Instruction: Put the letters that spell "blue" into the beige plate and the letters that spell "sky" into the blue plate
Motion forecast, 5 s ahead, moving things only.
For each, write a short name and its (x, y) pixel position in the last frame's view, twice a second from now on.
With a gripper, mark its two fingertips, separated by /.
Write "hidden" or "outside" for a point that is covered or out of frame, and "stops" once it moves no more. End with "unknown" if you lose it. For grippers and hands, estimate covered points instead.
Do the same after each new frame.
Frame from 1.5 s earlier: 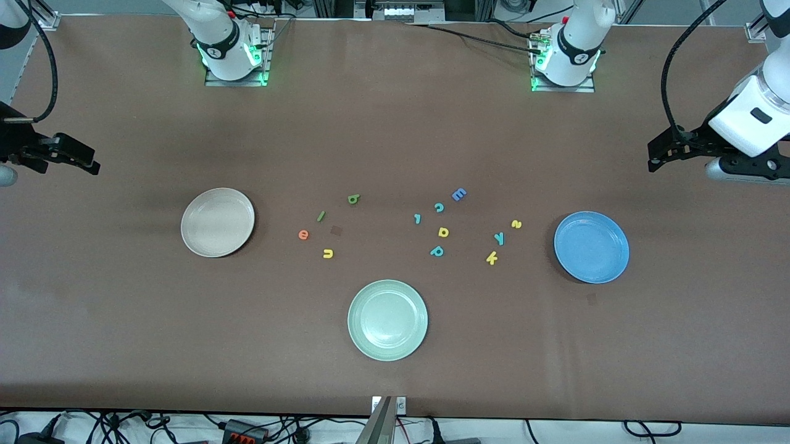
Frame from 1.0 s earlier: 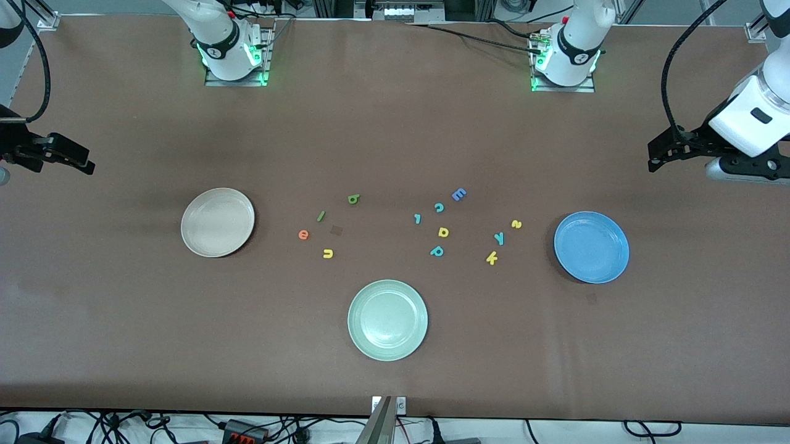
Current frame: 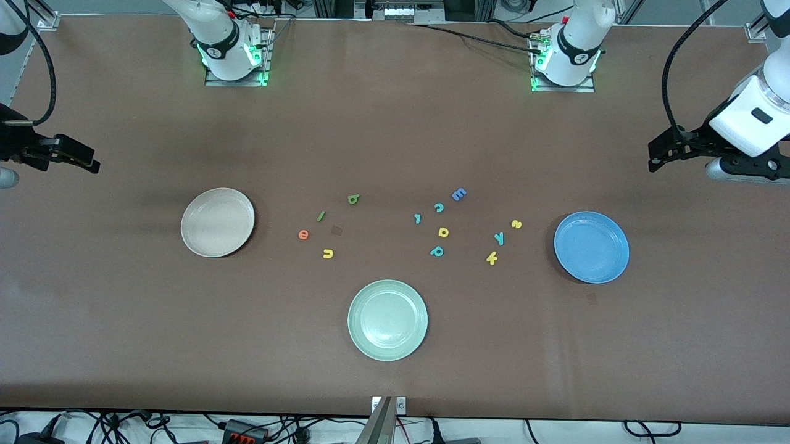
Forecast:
robot's right gripper: (52, 167)/(97, 169) (120, 193)/(161, 192) (218, 208)/(255, 208) (250, 223)/(285, 222) (271, 235)/(305, 233) (273, 236)/(306, 233) (291, 233)/(323, 231) (292, 233)/(323, 231) (294, 233)/(320, 231) stops

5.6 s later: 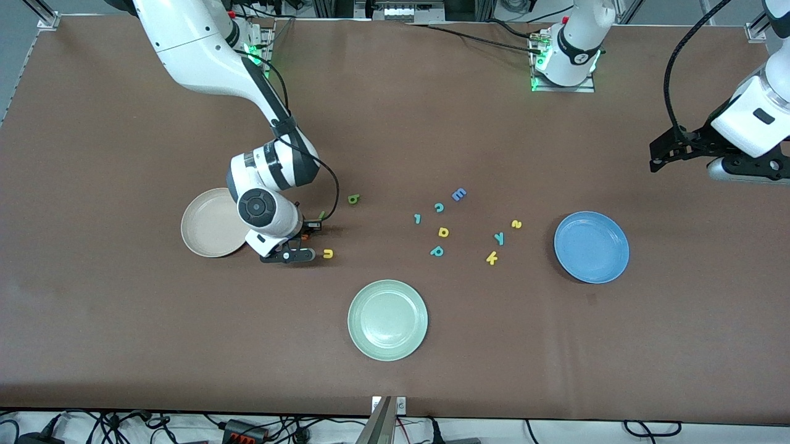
orange letter e: (304, 234) (297, 235) (265, 234) (227, 224) hidden hidden hidden (212, 217) stops
robot's left gripper: (654, 167)/(705, 171) (653, 167)/(705, 171) (612, 159)/(659, 166) (542, 207)/(580, 218) (499, 238)/(532, 247) (479, 246)/(509, 258) (488, 253)/(498, 257) (495, 253)/(503, 256) (563, 238)/(572, 240) (564, 232)/(586, 238) (504, 230)/(538, 230)
robot's right gripper: (299, 231)/(309, 231) (297, 232)/(306, 232) (259, 234)/(268, 233) (227, 216)/(236, 216) (206, 212)/(220, 211) (225, 215)/(257, 217) (286, 209)/(317, 214) (307, 206)/(329, 215) (309, 209)/(326, 216) (313, 210)/(327, 216) (320, 213)/(322, 215)

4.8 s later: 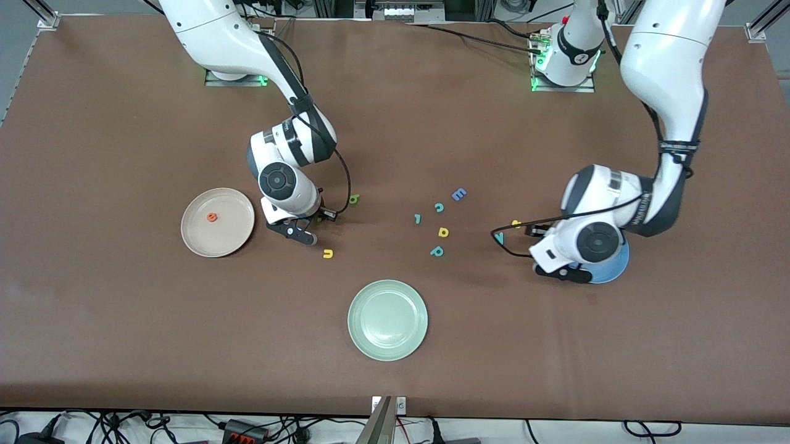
green letter l: (321, 216) (318, 220) hidden hidden hidden hidden hidden (222, 217) stops
teal letter y: (499, 238) hidden hidden hidden hidden hidden hidden (578, 233) hidden hidden hidden
robot's left gripper: (535, 230)/(568, 234) (485, 233)/(517, 231) (486, 236)/(512, 234) (495, 234)/(505, 234) (525, 229)/(535, 229) (579, 228)/(593, 230) (540, 224)/(573, 227) (503, 222)/(534, 225) (508, 221)/(525, 223) (513, 223)/(522, 224) (543, 219)/(553, 220)
robot's right gripper: (317, 212)/(325, 215) (316, 218)/(319, 219) (250, 218)/(253, 218) (231, 209)/(234, 210) (216, 213)/(233, 214) (236, 240)/(270, 238) (290, 259)/(324, 254) (311, 257)/(343, 256) (316, 256)/(346, 254) (324, 257)/(341, 256) (327, 257)/(339, 257)

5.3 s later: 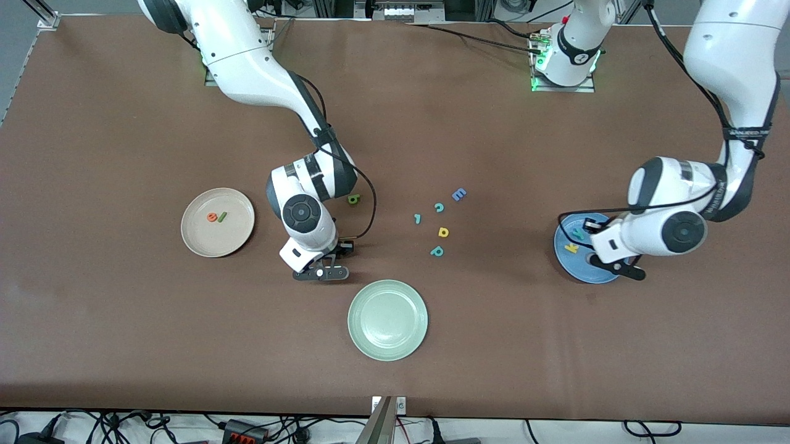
robot's left gripper: (590, 229)/(600, 232) (580, 229)/(607, 240) (583, 225)/(620, 237) (608, 219)/(655, 222) (647, 193)/(696, 191) (651, 163)/(700, 164) stops
robot's right gripper: (326, 256)/(338, 255) (325, 253)/(337, 253) (322, 255)/(332, 255) (273, 249)/(283, 250) (238, 224)/(249, 224) (224, 216)/(233, 217) (224, 214)/(240, 215) (253, 212)/(286, 210) (322, 195)/(354, 191) (334, 195)/(366, 191) (341, 196)/(372, 193)

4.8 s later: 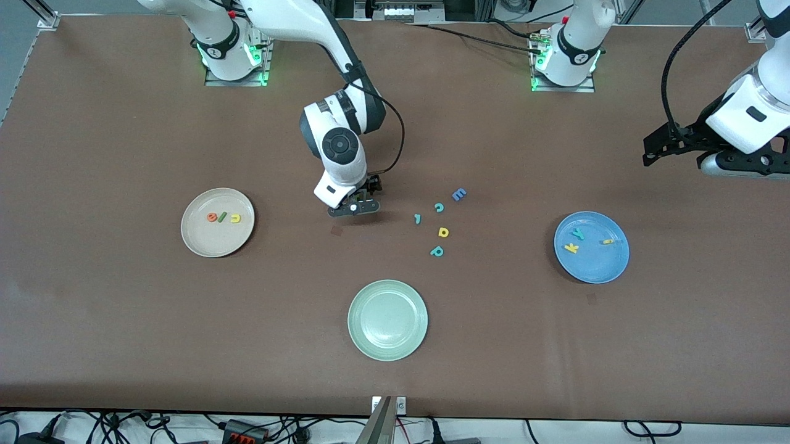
robot's right gripper: (340, 196)/(371, 192) (344, 196)/(370, 194) (348, 197)/(368, 195) (352, 197)/(364, 196) (341, 205)/(353, 205) (263, 216)/(276, 216) (220, 199)/(233, 198) (221, 199)/(236, 198) (194, 211)/(227, 210) (180, 226)/(217, 225) (199, 228)/(234, 230)

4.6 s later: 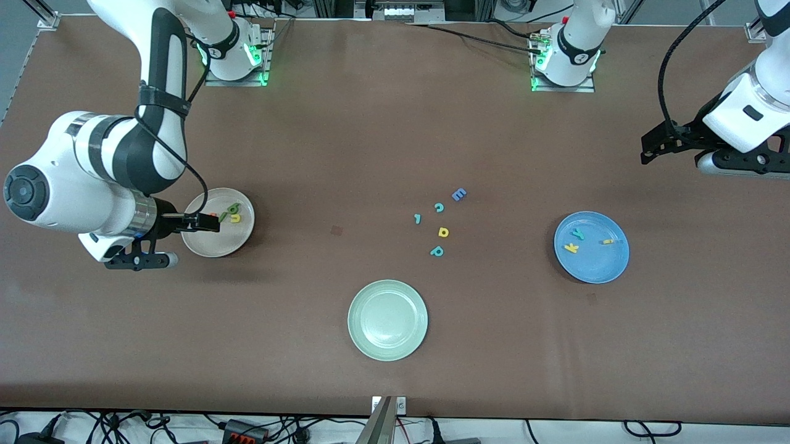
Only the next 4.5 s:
robot's right gripper: (181, 227)/(217, 226) (199, 227)/(234, 229) (132, 221)/(174, 222) (38, 199)/(85, 202) (38, 183)/(85, 186) (50, 176)/(95, 179) (52, 164)/(98, 167) stops

